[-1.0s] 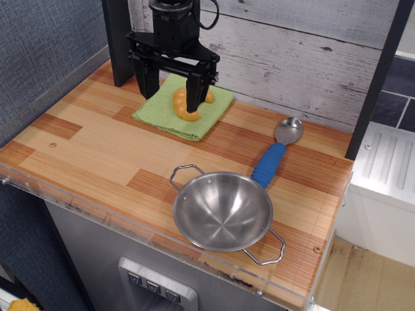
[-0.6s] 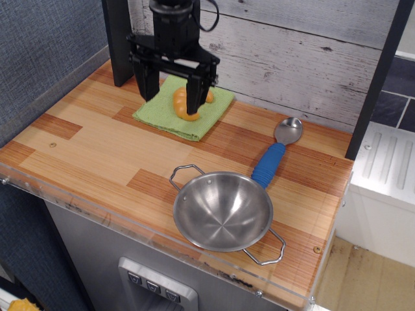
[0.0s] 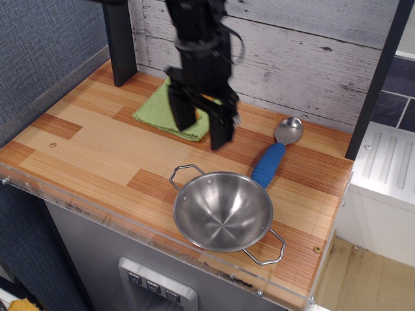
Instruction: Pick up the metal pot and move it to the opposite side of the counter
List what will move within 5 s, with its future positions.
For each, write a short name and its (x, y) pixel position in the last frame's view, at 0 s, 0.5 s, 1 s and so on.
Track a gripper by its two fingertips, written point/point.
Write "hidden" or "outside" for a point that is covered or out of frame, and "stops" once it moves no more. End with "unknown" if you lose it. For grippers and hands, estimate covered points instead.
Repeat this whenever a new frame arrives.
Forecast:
metal pot: (223, 212) (223, 212) (223, 212) (228, 212) (215, 167) (155, 149) (94, 131) (71, 125) (71, 126) stops
black robot gripper: (186, 128)/(219, 147) (201, 165)/(224, 190) (193, 188)/(210, 203) (200, 188)/(208, 196) (178, 144)/(184, 148) (119, 132)/(126, 137) (61, 121)/(67, 126) (37, 113)/(47, 120) (35, 108)/(53, 117) (75, 86)/(102, 98) (115, 84)/(151, 99)

